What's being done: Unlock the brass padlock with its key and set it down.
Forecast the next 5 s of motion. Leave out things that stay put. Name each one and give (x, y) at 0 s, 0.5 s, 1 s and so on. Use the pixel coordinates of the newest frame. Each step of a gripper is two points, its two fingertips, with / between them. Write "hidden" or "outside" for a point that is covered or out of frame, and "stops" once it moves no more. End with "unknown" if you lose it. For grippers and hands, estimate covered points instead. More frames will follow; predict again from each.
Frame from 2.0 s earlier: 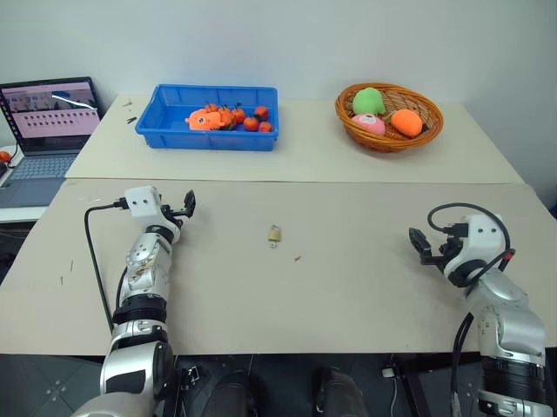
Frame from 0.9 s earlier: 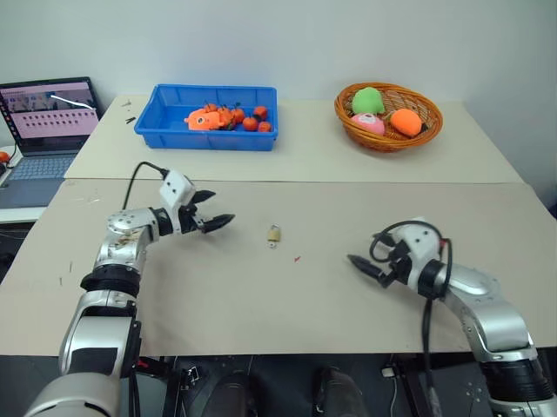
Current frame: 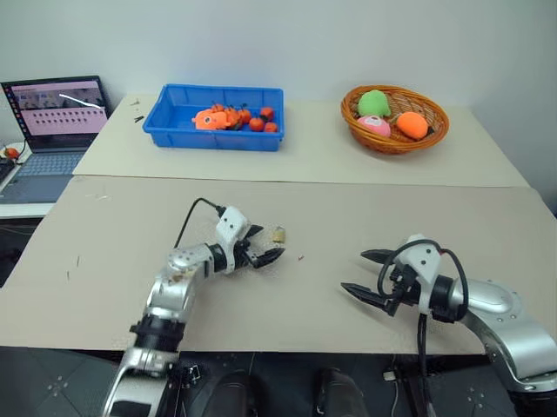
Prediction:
small silver key: (278, 246) (282, 244) (282, 246) (284, 245) (282, 245) (278, 246) (271, 246) stops
left gripper: (285, 249)/(264, 228) (265, 232)/(245, 207) (276, 227)/(272, 194) (278, 230)/(280, 203) (285, 236)/(286, 209) (269, 215)/(263, 186) (275, 250)/(258, 226) (257, 272)/(235, 248) (246, 299)/(223, 272) (231, 316)/(202, 292) (217, 328)/(184, 303)
right gripper: (340, 284)/(360, 254) (337, 272)/(358, 244) (331, 256)/(357, 233) (343, 251)/(374, 229) (344, 251)/(376, 229) (322, 255)/(342, 224) (328, 267)/(322, 232) (316, 259)/(301, 225) (306, 250)/(293, 218) (273, 251)/(259, 219) (273, 257)/(263, 226)

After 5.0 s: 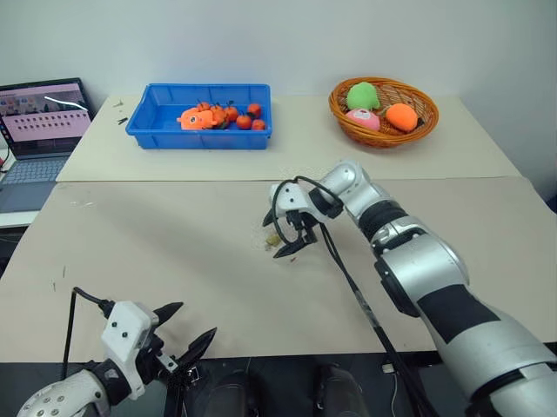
brass padlock: (275, 237) (273, 237) (273, 237) (270, 241) (277, 220) (306, 190) (329, 218) (336, 218) (328, 225) (323, 230) (316, 231)
small silver key: (268, 247) (266, 247) (266, 247) (259, 243) (265, 221) (293, 190) (314, 215) (321, 215) (313, 222) (308, 228) (302, 230)
left gripper: (217, 328)/(184, 303) (209, 335)/(173, 311) (206, 339)/(168, 315) (201, 340)/(163, 316) (211, 312)/(176, 286) (275, 259)/(252, 235) (289, 252)/(268, 227) (292, 241)/(277, 224) (295, 230)/(285, 226) (293, 226)/(286, 226) (298, 229)/(291, 228)
right gripper: (273, 257)/(263, 226) (270, 259)/(264, 229) (270, 257)/(265, 229) (268, 249)/(265, 236) (275, 226)/(275, 215) (303, 198)/(304, 184) (324, 226)/(328, 210) (332, 226)/(336, 211) (324, 232)/(327, 217) (320, 237)/(322, 222) (313, 239)/(314, 223)

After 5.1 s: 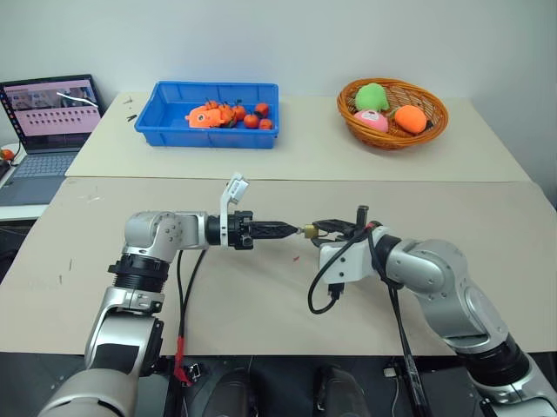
left gripper: (298, 229)/(292, 228) (299, 230)/(294, 230) (299, 231)/(296, 231) (303, 231)/(301, 230) (307, 230)/(305, 229) (310, 230)/(310, 228) (310, 233)/(306, 219) (311, 238)/(302, 215) (313, 236)/(303, 222) (313, 231)/(303, 226) (311, 233)/(303, 228)

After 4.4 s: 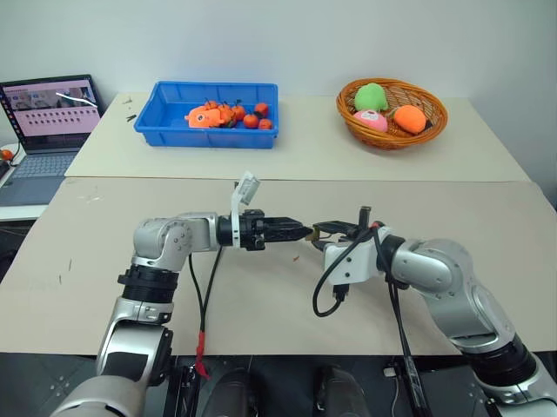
left gripper: (313, 230)/(303, 225) (312, 232)/(303, 228) (310, 235)/(304, 230) (311, 235)/(305, 230) (318, 236)/(307, 229) (319, 235)/(309, 230) stops
right gripper: (312, 242)/(312, 225) (311, 242)/(312, 225) (310, 242)/(311, 225) (310, 242)/(311, 225) (311, 242)/(312, 225) (311, 242)/(312, 225) (310, 242)/(311, 225) (310, 242)/(311, 225) (309, 247)/(311, 212) (336, 242)/(340, 208) (331, 237)/(333, 232)

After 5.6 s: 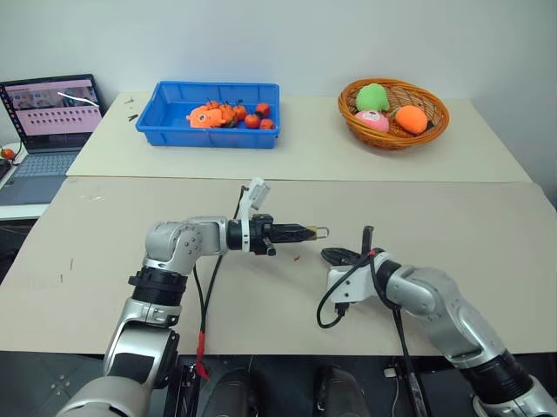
brass padlock: (316, 233) (315, 227) (314, 220) (316, 220) (317, 220) (316, 219) (315, 218) stops
left gripper: (315, 234)/(312, 232) (314, 226)/(311, 227) (313, 217)/(311, 221) stops
right gripper: (321, 254)/(322, 251) (322, 243)/(324, 240) (318, 235)/(320, 231) (319, 235)/(322, 231) (329, 229)/(331, 225) (325, 221)/(328, 217) (319, 214)/(322, 209) (325, 196)/(327, 192) (338, 190)/(342, 185) (337, 193)/(341, 188) (329, 196)/(333, 190)

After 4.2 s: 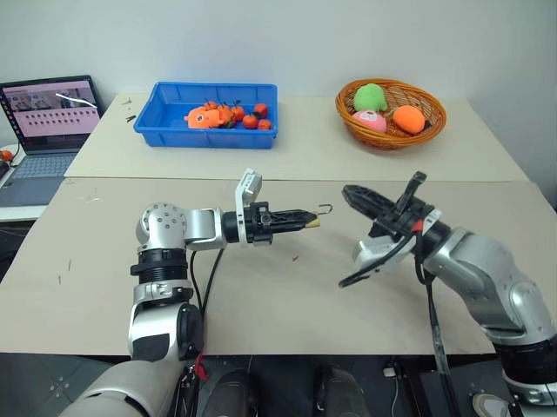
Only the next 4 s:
brass padlock: (316, 216) (315, 216) (313, 215) (309, 220) (306, 236) (303, 251) (299, 261) stops
left gripper: (317, 216)/(314, 221) (316, 215)/(313, 220) (315, 214)/(312, 219) (311, 220)/(308, 224) (311, 240)/(305, 237) (312, 259)/(301, 251) (303, 263)/(289, 249) (277, 230)/(256, 213) (245, 190)/(215, 177)
right gripper: (342, 191)/(346, 186) (334, 194)/(337, 189) (326, 197)/(329, 191) (322, 193)/(326, 188) (350, 185)/(354, 180) (378, 177)/(383, 173) (393, 171)/(399, 166) (406, 170)/(412, 166) (438, 195)/(454, 180)

